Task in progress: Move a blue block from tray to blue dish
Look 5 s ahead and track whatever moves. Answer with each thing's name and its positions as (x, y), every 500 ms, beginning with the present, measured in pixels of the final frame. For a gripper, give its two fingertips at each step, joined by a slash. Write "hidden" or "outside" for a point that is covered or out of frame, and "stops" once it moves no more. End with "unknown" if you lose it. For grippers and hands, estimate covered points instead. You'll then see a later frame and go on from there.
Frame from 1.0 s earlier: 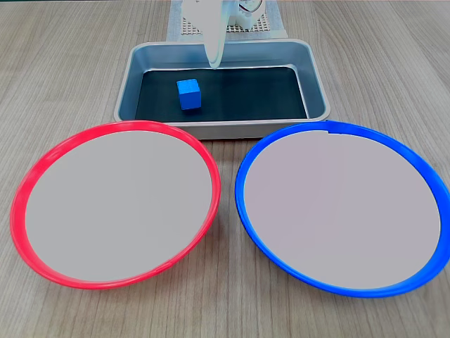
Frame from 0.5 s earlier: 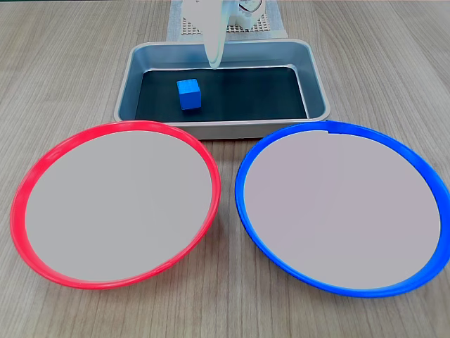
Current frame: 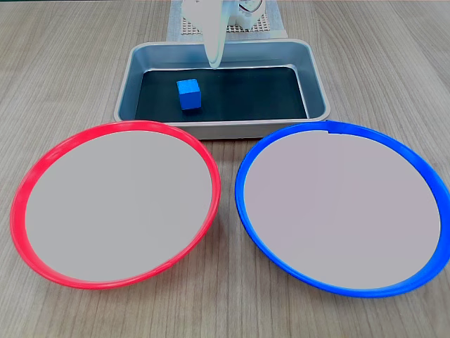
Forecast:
blue block: (189, 94) (189, 94) (189, 94) (189, 94) (189, 94) (188, 95) (185, 98) (226, 98) (310, 153) (351, 234) (350, 234)
white gripper: (214, 68)/(215, 66) (213, 68)/(215, 66) (212, 68)/(212, 64) outside outside (163, 88)/(208, 81) (168, 97)/(199, 92) (211, 98)/(244, 99) (281, 130)/(345, 138) (288, 161)/(371, 168) (259, 119)/(303, 121)

